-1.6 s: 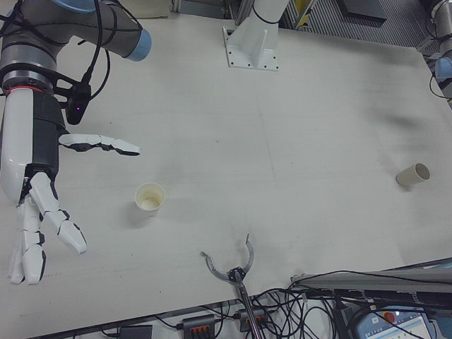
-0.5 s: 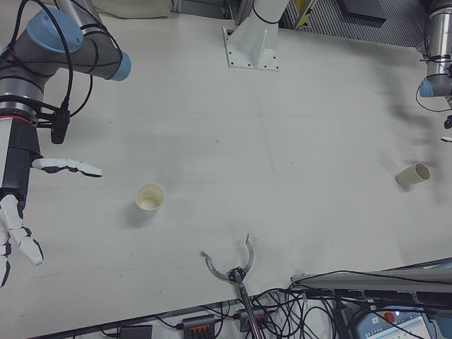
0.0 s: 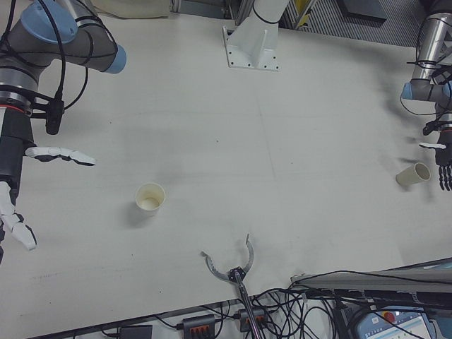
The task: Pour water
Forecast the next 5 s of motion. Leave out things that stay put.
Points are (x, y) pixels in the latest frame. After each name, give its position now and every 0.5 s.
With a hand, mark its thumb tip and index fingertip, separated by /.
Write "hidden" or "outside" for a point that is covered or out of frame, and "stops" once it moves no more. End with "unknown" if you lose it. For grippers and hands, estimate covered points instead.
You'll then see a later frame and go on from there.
beige paper cup: (412, 174) (412, 174) (412, 174) (412, 174) (412, 174) (412, 174) (413, 174) (416, 174) (418, 173) (420, 172) (421, 169)
left robot hand: (96, 162)/(33, 248) (93, 159)/(34, 242) (90, 155)/(35, 237) (87, 152)/(36, 231) (87, 153)/(36, 231) (87, 153)/(35, 232) (88, 154)/(37, 232) (95, 156)/(48, 232) (101, 158)/(58, 232) (116, 162)/(77, 230) (139, 168)/(106, 226)
right robot hand: (419, 144)/(449, 190) (414, 149)/(446, 193) (410, 153)/(443, 197) (405, 158)/(440, 200) (404, 158)/(431, 197) (403, 159)/(423, 194) (402, 160)/(417, 190) (404, 163)/(416, 186) (406, 166)/(416, 182) (407, 166)/(416, 178) (407, 164)/(416, 175)

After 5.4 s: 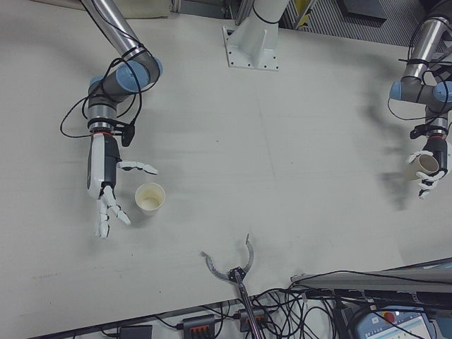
white paper cup: (150, 199) (150, 199) (151, 199) (152, 199) (157, 197) (165, 194) (159, 197) (152, 198) (148, 198) (143, 198) (145, 193)
beige paper cup: (422, 167) (422, 167) (421, 168) (421, 168) (421, 168) (421, 168) (421, 168) (421, 168) (421, 169) (420, 169) (397, 166)
left robot hand: (157, 172)/(129, 223) (156, 180)/(127, 226) (163, 181)/(138, 224) (170, 182)/(148, 223) (176, 184)/(160, 218) (183, 185)/(174, 209) (177, 189)/(168, 218) (170, 191)/(160, 218) (166, 192)/(153, 218) (161, 193)/(145, 218) (167, 186)/(147, 214)
right robot hand: (408, 162)/(417, 173) (407, 161)/(417, 172) (406, 161)/(416, 173) (406, 162)/(416, 173) (405, 162)/(415, 174) (405, 162)/(416, 174) (405, 162)/(416, 174) (405, 162)/(416, 174) (405, 162)/(416, 174) (405, 162)/(415, 175) (382, 157)/(390, 171)

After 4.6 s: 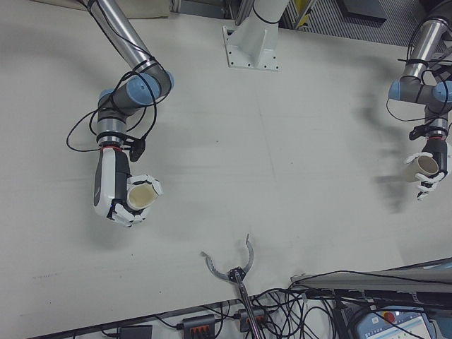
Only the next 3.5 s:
white paper cup: (142, 198) (146, 191) (149, 184) (200, 157) (257, 124) (281, 107) (276, 113) (271, 118)
beige paper cup: (420, 169) (391, 165) (363, 160) (312, 136) (285, 121) (284, 121) (285, 123) (286, 124)
left robot hand: (160, 194)/(143, 218) (169, 185)/(148, 213) (178, 176)/(153, 208) (235, 151)/(215, 180) (294, 113)/(295, 122) (317, 90)/(336, 81) (310, 100)/(326, 93) (303, 109)/(317, 105)
right robot hand: (405, 162)/(415, 175) (376, 156)/(383, 169) (347, 150)/(351, 163) (300, 125)/(298, 137) (274, 111)/(269, 121) (274, 111)/(269, 122) (274, 112)/(270, 124) (275, 114)/(271, 125)

